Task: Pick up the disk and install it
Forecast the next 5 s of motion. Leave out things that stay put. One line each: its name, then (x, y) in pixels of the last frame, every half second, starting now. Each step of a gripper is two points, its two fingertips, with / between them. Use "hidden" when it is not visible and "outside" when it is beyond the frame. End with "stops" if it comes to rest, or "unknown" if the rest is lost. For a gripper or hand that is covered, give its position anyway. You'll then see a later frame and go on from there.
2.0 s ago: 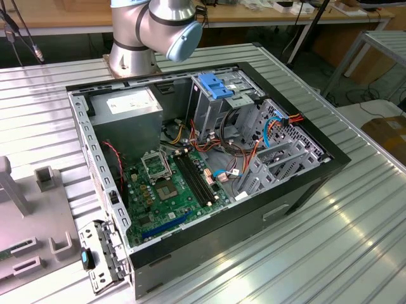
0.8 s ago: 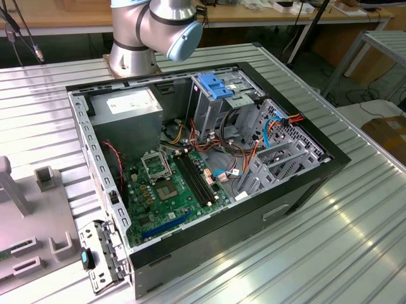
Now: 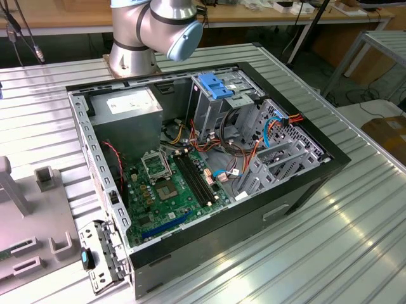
hard disk in blue caddy: (1, 91) (3, 87) (4, 82) (5, 78) (7, 72) (8, 68) (10, 63) (11, 60) (14, 56) (17, 52) (19, 51)

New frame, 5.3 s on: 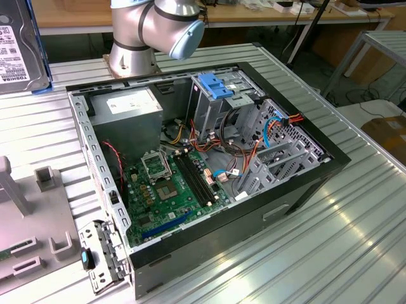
hard disk in blue caddy: (20, 50) (25, 48) (28, 47) (32, 47) (34, 46) (37, 46) (40, 45) (43, 45) (46, 43) (50, 42) (54, 41)
gripper: outside outside outside outside outside outside outside outside/(1, 18) (5, 6)/(8, 18) (13, 6)/(16, 18) (18, 6)/(22, 17)

